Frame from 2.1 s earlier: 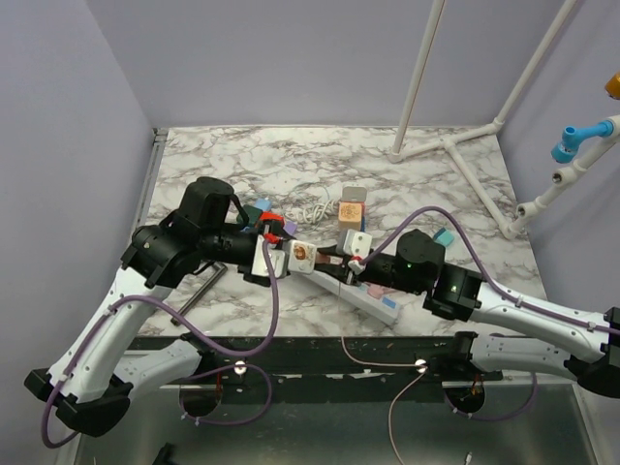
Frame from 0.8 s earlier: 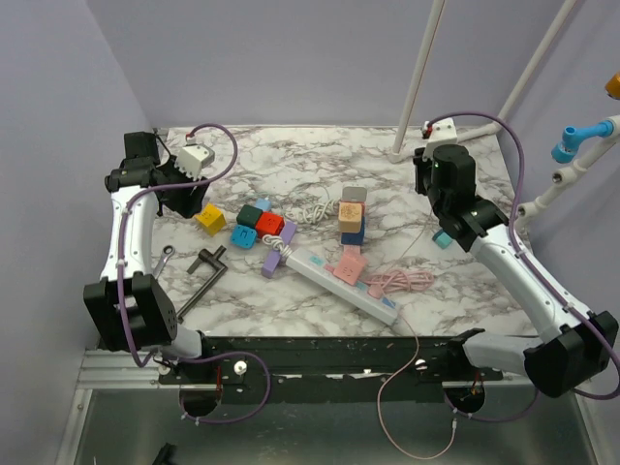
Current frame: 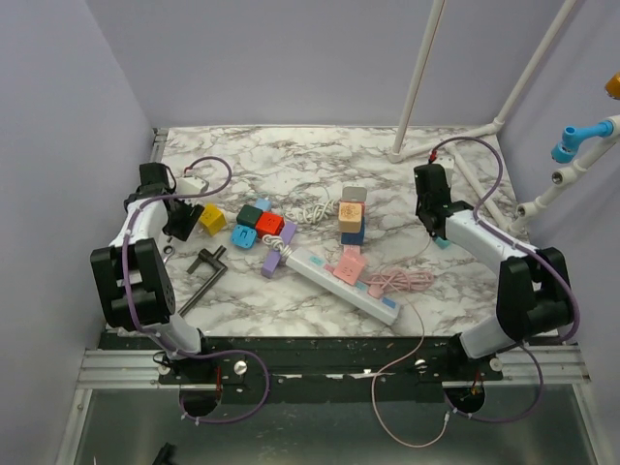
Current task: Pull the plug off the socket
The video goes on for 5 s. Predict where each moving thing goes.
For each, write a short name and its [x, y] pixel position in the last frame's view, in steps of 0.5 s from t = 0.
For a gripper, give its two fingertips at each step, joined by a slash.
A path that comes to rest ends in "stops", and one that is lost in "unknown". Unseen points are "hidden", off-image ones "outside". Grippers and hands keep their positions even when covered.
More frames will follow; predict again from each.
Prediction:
pink cube adapter: [350, 266] [350, 266] [350, 266] [350, 266] [350, 266] [350, 265] [351, 264] [352, 262] [353, 260] [366, 244] [391, 233]
robot's left gripper: [170, 225]/[187, 235] [168, 227]/[193, 242] [166, 171]/[196, 202] [275, 244]/[272, 285] [318, 261]/[301, 293] [326, 268]/[309, 295] [329, 256]/[321, 271] [326, 261]/[322, 269] [326, 258]/[322, 266] [318, 268]/[314, 276] [317, 267]/[313, 275]
robot's right gripper: [429, 206]/[437, 207] [420, 212]/[443, 216] [403, 186]/[437, 193] [363, 222]/[387, 224] [351, 249]/[374, 247] [346, 257]/[369, 254] [339, 264]/[360, 261] [342, 267]/[357, 264] [348, 265]/[362, 259] [352, 253]/[368, 248] [406, 207]/[426, 219]

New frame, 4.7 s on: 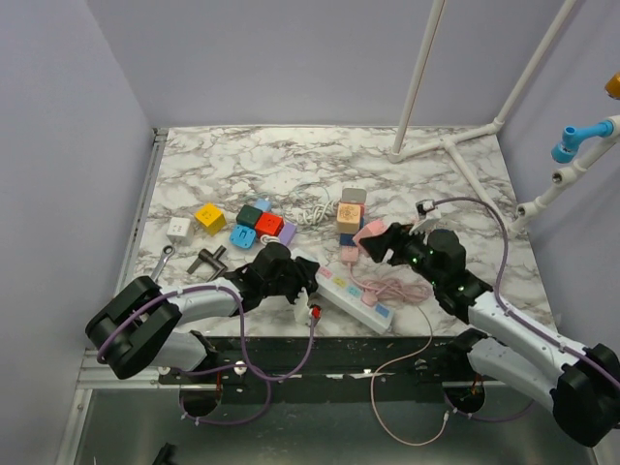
pink cube adapter: [371, 238] [402, 230] hidden hidden hidden hidden [411, 228] stops
long white power strip: [342, 290] [342, 290] [342, 287] [342, 283] [342, 280] stops
round pink corded plug: [369, 298] [369, 298] [370, 294] [371, 289] hidden hidden hidden hidden [368, 280] stops
robot's left gripper: [318, 268]/[313, 276] [317, 267]/[313, 275] [317, 265]/[313, 273] [317, 260]/[314, 268] [316, 255]/[313, 263] [314, 254]/[312, 262] [313, 255]/[311, 264] [313, 256]/[310, 264] stops
robot's right gripper: [364, 238]/[382, 236] [410, 221]/[430, 233] [404, 222]/[423, 234] [407, 202]/[436, 217] [365, 232]/[390, 237] [358, 256]/[378, 259] [358, 278]/[380, 283] [360, 271]/[379, 277] [360, 270]/[373, 275] [361, 270]/[373, 275] [373, 261]/[383, 265]

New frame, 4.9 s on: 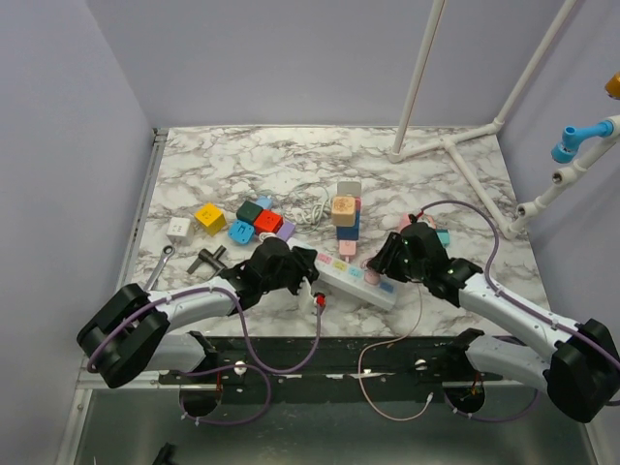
long white power strip: [342, 274] [342, 279] [341, 284] [341, 285] [340, 284] [340, 284] [343, 282] [339, 278] [328, 274] [327, 270] [326, 268]
round pink corded plug: [372, 277] [371, 283] [369, 289] [370, 289] [371, 287] [372, 286] [376, 284] [372, 280] [360, 278] [358, 274] [357, 272]
robot's left gripper: [316, 256]/[313, 264] [314, 265]/[309, 273] [316, 265]/[312, 272] [314, 265]/[311, 273] [327, 256]/[316, 279] [355, 279]/[346, 296] [361, 285]/[356, 295] [356, 275]/[353, 283] [341, 275]/[339, 282] [341, 270]/[338, 278] [340, 269]/[338, 276]
robot's right gripper: [370, 262]/[381, 266] [374, 257]/[381, 260] [369, 271]/[386, 277] [366, 277]/[383, 284] [368, 274]/[368, 274] [376, 274]/[377, 275] [381, 274]/[382, 275] [377, 260]/[382, 263] [360, 252]/[377, 262] [357, 264]/[377, 274] [353, 259]/[367, 267]

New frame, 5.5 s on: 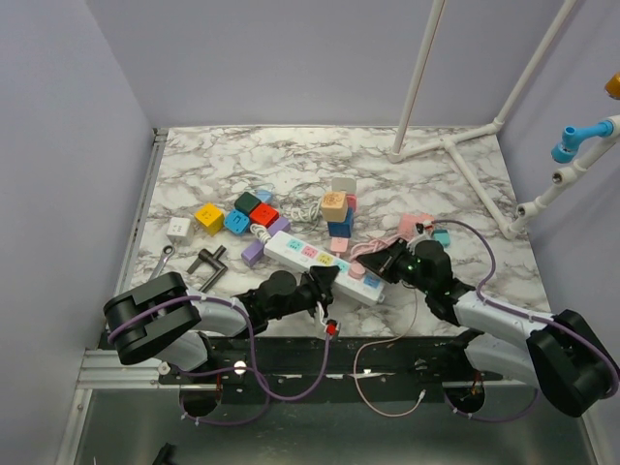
round pink corded plug: [356, 270] [357, 272] [357, 273] [356, 275] [355, 272] [355, 271] [354, 273] [350, 285] stops
robot's left gripper: [340, 270]/[337, 277] [341, 272]/[339, 279] [340, 272]/[338, 279] [339, 275]/[336, 281] [339, 274]/[336, 280] [337, 271]/[334, 277] [339, 273]/[336, 279] [334, 283]/[330, 288] stops
robot's right gripper: [360, 259]/[361, 260] [364, 261]/[364, 261] [364, 259]/[364, 260] [363, 261]/[363, 262] [363, 257]/[363, 258] [361, 254]/[361, 255] [365, 254]/[365, 256] [361, 244]/[370, 258] [365, 259]/[382, 267] [343, 281]/[365, 282] [337, 284]/[358, 286]

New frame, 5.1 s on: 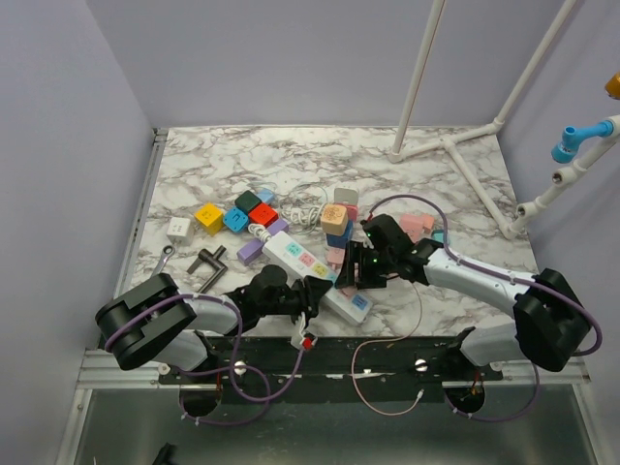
round pink corded plug: [348, 289] [350, 284] [353, 278] hidden [389, 264] [389, 265] hidden hidden hidden hidden hidden
pink strip with beige and navy cubes: [339, 226] [339, 222] [338, 216] [341, 210] [350, 210] stops
robot's left gripper: [332, 285]/[327, 290] [332, 284]/[328, 289] [335, 276]/[330, 282] [331, 285]/[326, 291] [347, 262]/[333, 286] [334, 251]/[326, 287] [249, 201]/[266, 235] [227, 229]/[244, 249] [238, 238]/[249, 251] [248, 237]/[264, 264] [249, 251]/[260, 270]
robot's right gripper: [337, 284]/[356, 286] [342, 284]/[354, 285] [349, 268]/[362, 268] [361, 255]/[374, 257] [382, 259]/[394, 261] [368, 232]/[395, 235] [313, 252]/[343, 243] [280, 252]/[307, 236] [286, 258]/[308, 247] [294, 263]/[315, 254] [296, 262]/[316, 254]

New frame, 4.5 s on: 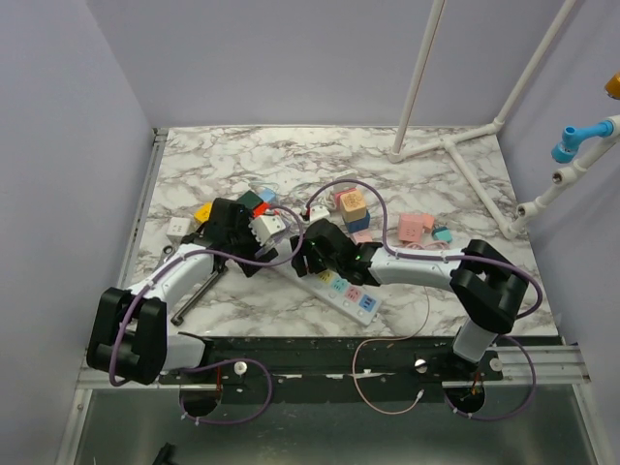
long white power strip: [325, 283] [325, 283] [327, 285] [329, 293] stops
red cube adapter: [262, 212] [263, 215] [274, 215] [279, 225] [288, 229] [287, 230] stops
dark green cube adapter: [250, 202] [249, 202] [263, 195] [276, 202] [291, 210] [293, 213] [296, 216] [297, 222] [298, 223] [301, 223] [305, 224]
bright blue square adapter: hidden [239, 220] [247, 208] [255, 209] [271, 208] [273, 212] [274, 216] [274, 223] [275, 224] [278, 222] [282, 220]
small light blue plug: [267, 197] [266, 197] [282, 194] [294, 201] hidden hidden hidden [314, 219] [315, 220] [317, 220] [320, 221]
robot's left gripper: [248, 237]/[264, 264] [249, 251]/[260, 270] [245, 248]/[248, 254] [243, 247]/[243, 254] [249, 240]/[248, 246] [254, 235]/[251, 240] [253, 221]/[248, 237] [228, 225]/[233, 244] [245, 270]/[248, 304] [236, 232]/[253, 264] [245, 228]/[253, 262]
robot's right gripper: [294, 263]/[315, 254] [296, 262]/[316, 254] [306, 264]/[327, 256] [304, 245]/[326, 239] [281, 207]/[311, 196] [291, 202]/[318, 196] [290, 205]/[309, 201] [285, 206]/[304, 202] [286, 206]/[304, 201] [291, 207]/[309, 202] [296, 205]/[311, 200]

